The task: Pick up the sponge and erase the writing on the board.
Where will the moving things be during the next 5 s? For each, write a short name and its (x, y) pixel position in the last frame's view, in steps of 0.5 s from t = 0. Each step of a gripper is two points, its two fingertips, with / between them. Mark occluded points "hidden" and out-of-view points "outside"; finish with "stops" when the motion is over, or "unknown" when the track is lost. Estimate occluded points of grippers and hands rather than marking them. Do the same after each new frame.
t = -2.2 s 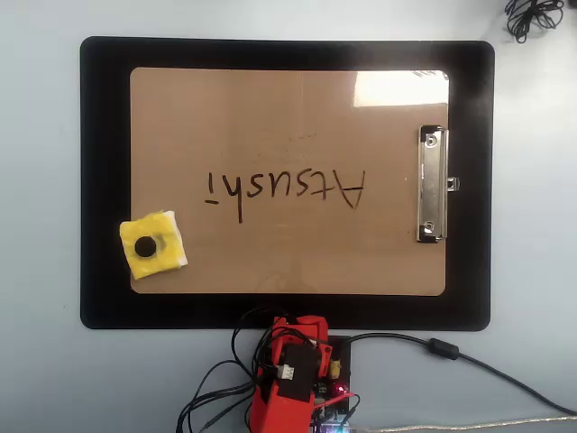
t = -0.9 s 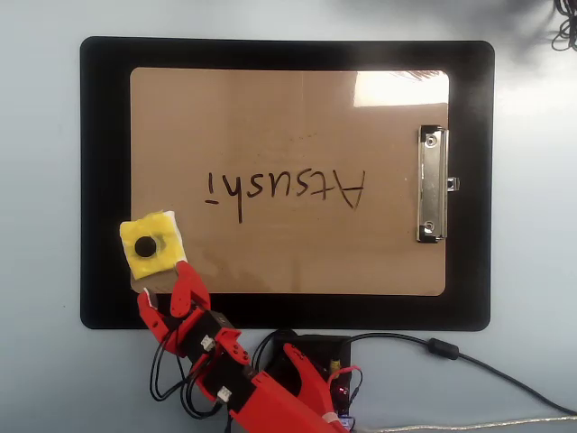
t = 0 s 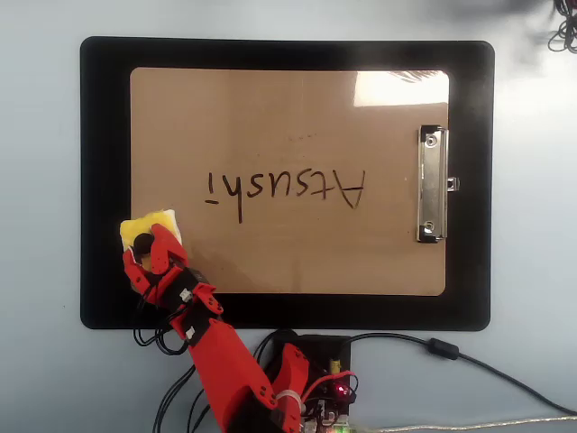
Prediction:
yellow sponge with black knob: (152, 243) (203, 241) (274, 226) (343, 208) (347, 222) (352, 235) (353, 228) (361, 199) (354, 186) (331, 210) (331, 219)
red robot gripper: (128, 251)/(155, 226) (182, 238)/(212, 225) (256, 215)/(288, 211) (328, 192)/(357, 195) (336, 206)/(362, 212) (343, 220)/(368, 228) (348, 210)/(370, 218) (361, 178)/(379, 184) (356, 162)/(371, 167) (329, 187)/(346, 190) (331, 198)/(348, 202)

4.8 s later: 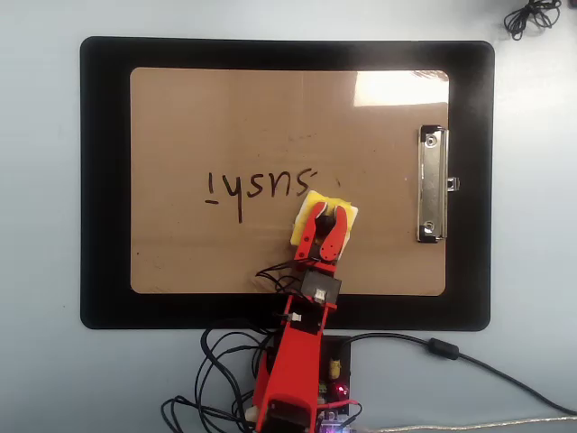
yellow sponge with black knob: (324, 225) (342, 211) (341, 172) (314, 183) (308, 152) (292, 200) (284, 170) (277, 168) (267, 213) (256, 197) (244, 181)
red robot gripper: (323, 203)/(340, 207) (344, 190)/(360, 195) (342, 147)/(358, 151) (311, 160)/(327, 162) (305, 126)/(320, 128) (286, 175)/(302, 175) (276, 146)/(292, 145) (268, 143)/(285, 142) (257, 193)/(274, 191) (243, 176)/(260, 173) (229, 159)/(246, 155)

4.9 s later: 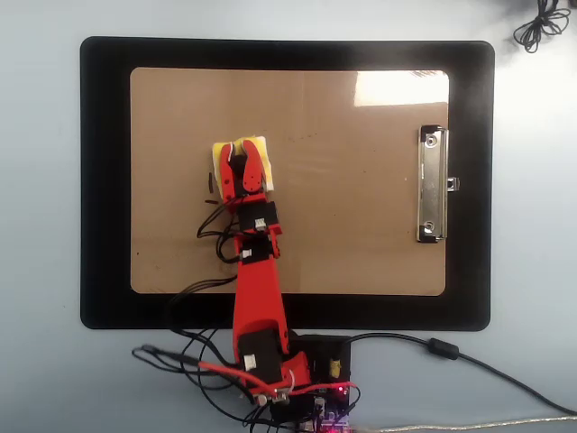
yellow sponge with black knob: (243, 168) (247, 236) (239, 225) (232, 213) (215, 214) (177, 173) (202, 207) (216, 208) (205, 166) (197, 240) (184, 244)
red robot gripper: (229, 144)/(245, 141) (230, 218)/(247, 214) (223, 205)/(240, 201) (215, 192)/(233, 188) (197, 196)/(215, 189) (155, 155)/(172, 148) (182, 189)/(199, 183) (199, 189)/(217, 184) (187, 147)/(204, 142) (176, 222)/(194, 214) (155, 228)/(178, 216)

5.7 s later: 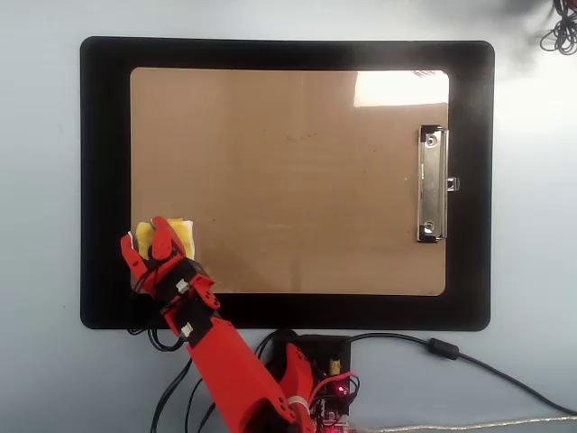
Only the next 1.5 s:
red robot gripper: (126, 235)/(156, 218) (192, 269)/(239, 256) (261, 312)/(284, 312) (270, 315)/(288, 316)

